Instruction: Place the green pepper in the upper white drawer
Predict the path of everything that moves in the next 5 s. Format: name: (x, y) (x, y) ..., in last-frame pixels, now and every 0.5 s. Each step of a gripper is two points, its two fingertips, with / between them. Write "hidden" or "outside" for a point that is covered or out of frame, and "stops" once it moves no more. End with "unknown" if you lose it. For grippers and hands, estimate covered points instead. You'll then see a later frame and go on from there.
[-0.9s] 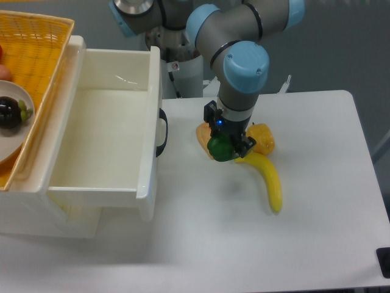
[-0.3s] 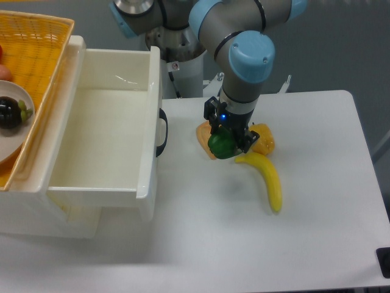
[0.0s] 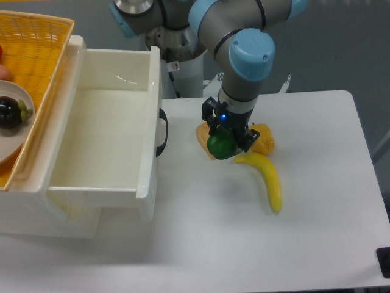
green bell pepper: (222, 144) (221, 137) (215, 126) (197, 115) (171, 102) (149, 95) (132, 95) (118, 97) (111, 101) (107, 105) (113, 115)
gripper: (230, 148)/(217, 138) (228, 142)/(214, 133) (224, 133)/(206, 128) (204, 120)/(185, 116) (179, 106)/(160, 101) (155, 101)/(136, 95) (135, 99)/(116, 91) (126, 101)/(107, 94) (119, 106)/(99, 97) (115, 109)/(96, 100) (115, 113)/(95, 103)

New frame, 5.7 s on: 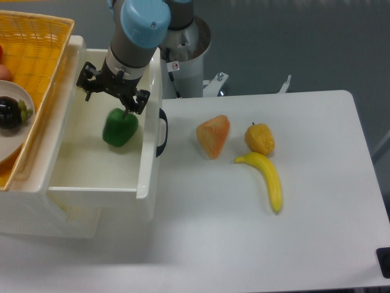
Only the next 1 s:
green bell pepper: (120, 127) (129, 139) (130, 140)
gripper: (123, 114)/(90, 99) (124, 113)/(88, 96) (136, 108)/(99, 93)

